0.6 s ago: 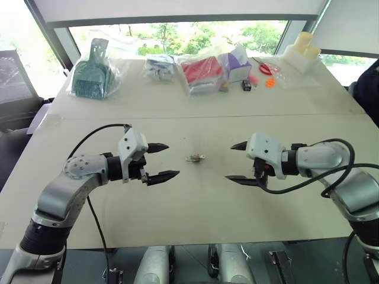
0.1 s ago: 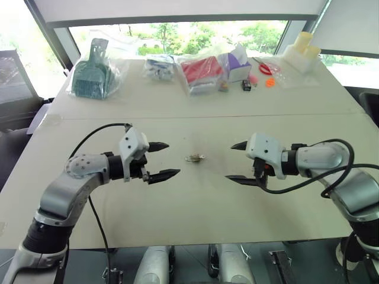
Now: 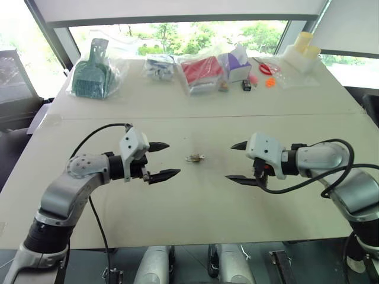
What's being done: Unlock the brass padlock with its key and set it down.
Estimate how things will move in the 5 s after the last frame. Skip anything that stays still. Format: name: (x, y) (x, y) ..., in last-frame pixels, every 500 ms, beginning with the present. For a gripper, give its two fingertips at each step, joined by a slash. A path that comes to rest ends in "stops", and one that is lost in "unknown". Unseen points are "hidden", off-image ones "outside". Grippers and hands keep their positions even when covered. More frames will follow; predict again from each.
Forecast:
brass padlock: (194, 158) (194, 158) (194, 158) (194, 158) (192, 156) (189, 146) (193, 143) (193, 144) (192, 146) (191, 148) (194, 145)
small silver key: (203, 157) (203, 157) (203, 157) (202, 157) (201, 156) (198, 147) (204, 144) (204, 145) (203, 147) (202, 149) (204, 147)
left gripper: (170, 146)/(181, 170) (179, 147)/(187, 170) (187, 148)/(193, 170) (194, 149)/(198, 167) (196, 152)/(199, 160) (193, 143)/(195, 150) (198, 140)/(200, 148) (198, 141)/(200, 150) (198, 143)/(199, 152) (197, 145)/(198, 153) (198, 142)/(200, 151)
right gripper: (230, 148)/(225, 176) (230, 148)/(224, 177) (229, 148)/(222, 177) (229, 148)/(221, 176) (226, 143)/(219, 171) (212, 128)/(206, 158) (203, 130)/(202, 154) (202, 143)/(203, 146) (203, 136)/(204, 147) (204, 130)/(205, 148) (200, 126)/(201, 152)

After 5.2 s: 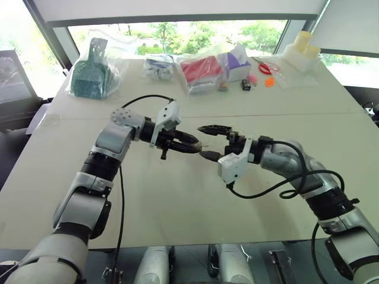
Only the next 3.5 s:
small silver key: (205, 146) (203, 143) hidden hidden hidden hidden hidden (204, 157)
left gripper: (199, 141)/(201, 150) (197, 138)/(198, 147) (191, 125)/(192, 143) (190, 133)/(191, 143) (190, 140)/(189, 143) (184, 137)/(184, 138) (179, 131)/(179, 133) (171, 132)/(171, 134)
right gripper: (197, 128)/(199, 153) (195, 139)/(196, 144) (195, 139)/(196, 144) (195, 139)/(196, 144) (195, 138)/(196, 144) (195, 139)/(196, 144) (197, 139)/(198, 144) (198, 138)/(200, 155)

